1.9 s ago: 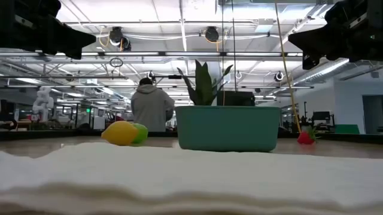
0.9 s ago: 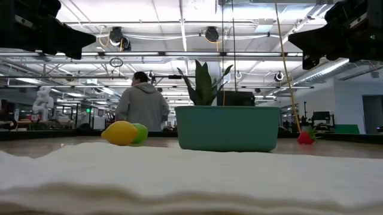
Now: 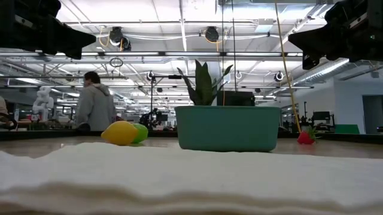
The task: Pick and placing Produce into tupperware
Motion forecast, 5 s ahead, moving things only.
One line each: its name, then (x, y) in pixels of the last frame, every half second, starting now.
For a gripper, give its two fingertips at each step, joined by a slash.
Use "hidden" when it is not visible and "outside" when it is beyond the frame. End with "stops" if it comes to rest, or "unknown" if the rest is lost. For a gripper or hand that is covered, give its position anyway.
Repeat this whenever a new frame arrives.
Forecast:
robot's left gripper: (95, 39)/(95, 39) (95, 39)/(95, 39) (95, 39)/(95, 39) (99, 23)/(99, 23) (102, 34)/(102, 34) (102, 32)/(102, 32) (114, 13)/(114, 13) (136, 1)/(136, 1) (153, 11)/(153, 10) (160, 9)/(159, 9) (170, 22)/(170, 22)
robot's right gripper: (291, 50)/(291, 50) (291, 50)/(291, 50) (291, 49)/(291, 49) (292, 41)/(292, 41) (292, 38)/(292, 38) (292, 41)/(292, 41) (292, 41)/(292, 41) (292, 43)/(292, 43) stops

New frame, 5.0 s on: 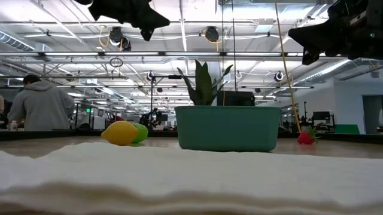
robot's left gripper: (170, 22)/(170, 22) (168, 30)/(168, 29) (160, 49)/(159, 48) (152, 60)/(151, 60) (153, 60)/(153, 60) (153, 59)/(150, 59) (159, 59)/(146, 56) (163, 60)/(148, 57) (155, 89)/(138, 85) (156, 104)/(132, 104) (153, 112)/(128, 112)

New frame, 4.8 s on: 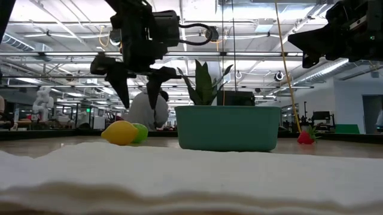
green lime: (136, 133) (136, 133) (136, 133) (136, 133) (136, 133) (136, 133) (135, 133) (140, 131) (147, 126) (151, 114) (158, 92)
robot's left gripper: (154, 110)/(129, 110) (153, 112)/(128, 112) (161, 111)/(133, 112) (152, 126)/(123, 127) (154, 131)/(125, 135) (151, 144)/(122, 148) (146, 145)/(125, 147) (147, 143)/(127, 146) (156, 129)/(141, 131) (156, 121)/(142, 123) (167, 96)/(152, 94)

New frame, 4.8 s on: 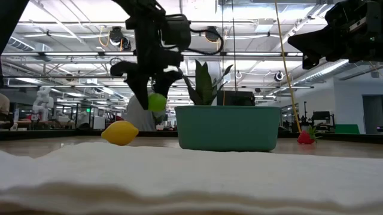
green lime: (156, 103) (162, 75) (160, 54) (158, 39) (162, 35) (176, 38) (190, 40) (199, 48) (203, 63) (206, 78) (207, 85)
robot's left gripper: (163, 107)/(148, 108) (167, 84)/(152, 81) (168, 65)/(153, 58) (165, 44)/(152, 35) (170, 45)/(160, 35) (186, 36)/(179, 26) (198, 43)/(194, 31) (206, 70)/(202, 60) (209, 89)/(204, 81) (208, 92)/(210, 89) (208, 95)/(207, 91)

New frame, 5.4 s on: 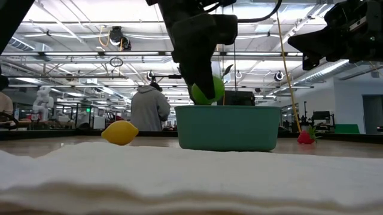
green lime: (208, 90) (210, 94) (208, 106) (204, 115) hidden hidden hidden hidden hidden hidden hidden
teal tupperware container: (228, 128) (228, 128) (228, 128) (227, 128) (225, 128) (224, 128) (223, 128) (216, 128) stops
robot's left gripper: (210, 102)/(213, 99) (215, 105)/(217, 102) (211, 119)/(210, 119) (206, 128)/(203, 129) (207, 133)/(204, 133) (207, 133)/(204, 133) (206, 134)/(202, 131) (206, 145)/(199, 143) (212, 136)/(205, 134) (218, 112)/(215, 112) (214, 112)/(213, 112)

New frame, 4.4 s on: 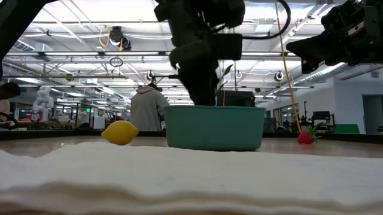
robot's left gripper: (216, 115)/(213, 115) (214, 112)/(213, 112) (203, 114)/(202, 114) (199, 102)/(199, 102) (196, 44)/(196, 44) outside outside outside outside outside (123, 6)/(123, 6)

